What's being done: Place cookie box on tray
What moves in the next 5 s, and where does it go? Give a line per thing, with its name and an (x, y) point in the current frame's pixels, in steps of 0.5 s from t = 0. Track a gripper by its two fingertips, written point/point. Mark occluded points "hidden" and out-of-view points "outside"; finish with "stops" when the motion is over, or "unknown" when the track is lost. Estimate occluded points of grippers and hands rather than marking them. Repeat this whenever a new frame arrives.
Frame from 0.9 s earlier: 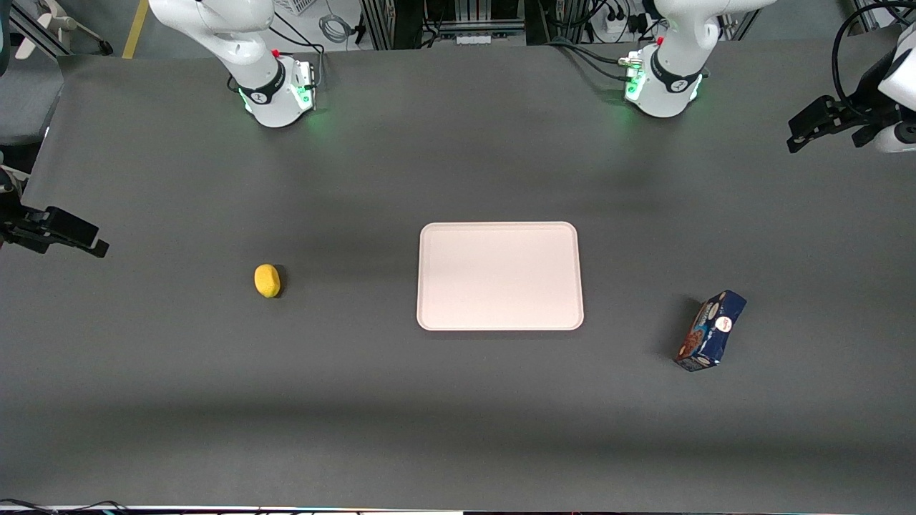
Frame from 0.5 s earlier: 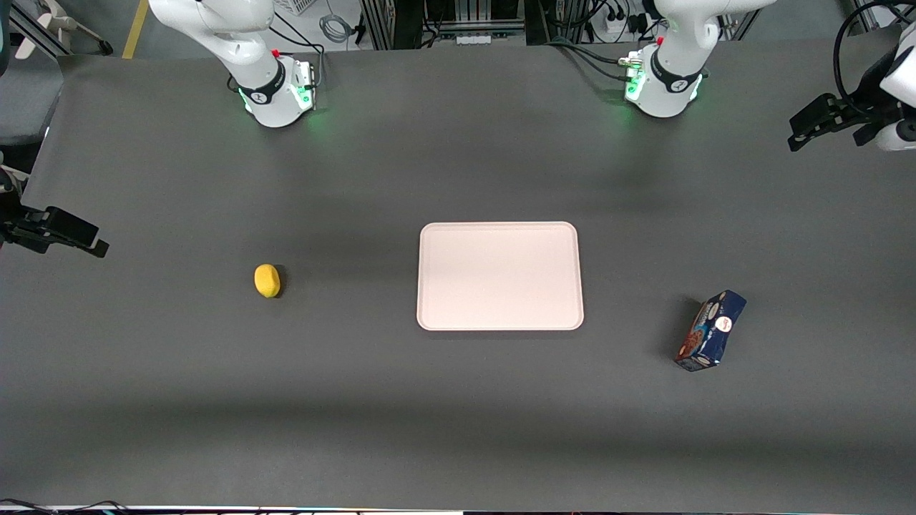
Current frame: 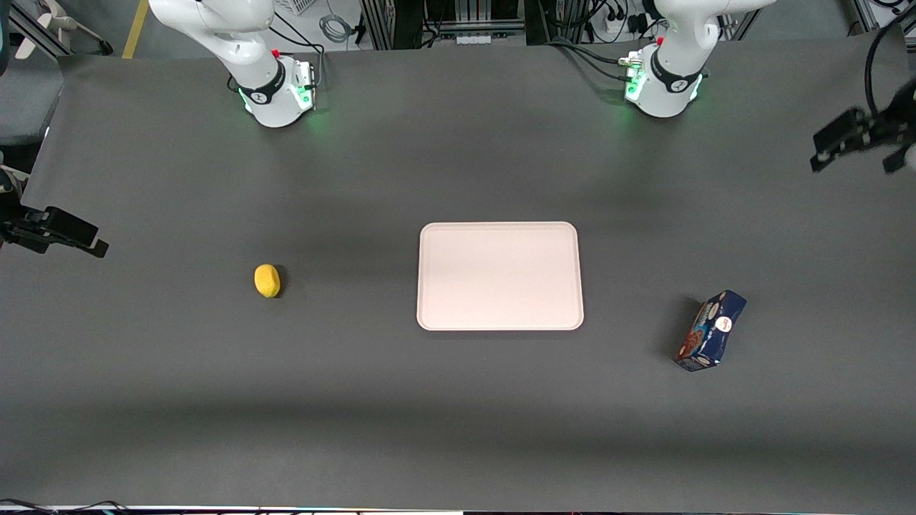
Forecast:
blue cookie box: (711, 330) (711, 330) (711, 330) (711, 330) (719, 329) (704, 288) (627, 261) (570, 269) (562, 273) stops
right gripper: (811, 160)/(816, 170) (750, 252)/(754, 262) (714, 302)/(724, 312) (704, 315)/(720, 325) (709, 316)/(727, 324) (695, 277)/(713, 282) (618, 252)/(637, 254) (560, 261)/(579, 262) (552, 265)/(571, 265) (546, 266)/(572, 265) (594, 246)/(612, 249)

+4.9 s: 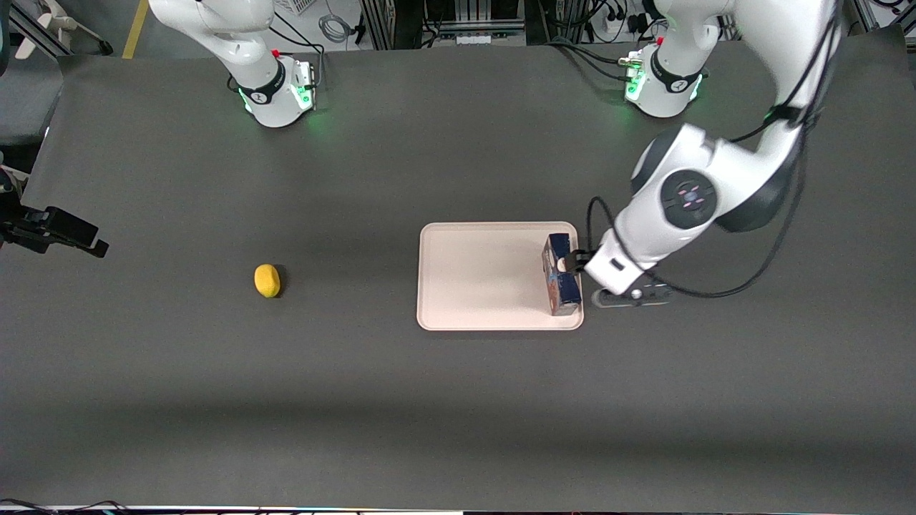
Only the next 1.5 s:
right gripper: (564, 262)/(584, 263) (714, 182)/(722, 192) (774, 137)/(779, 148) (770, 135)/(774, 145)

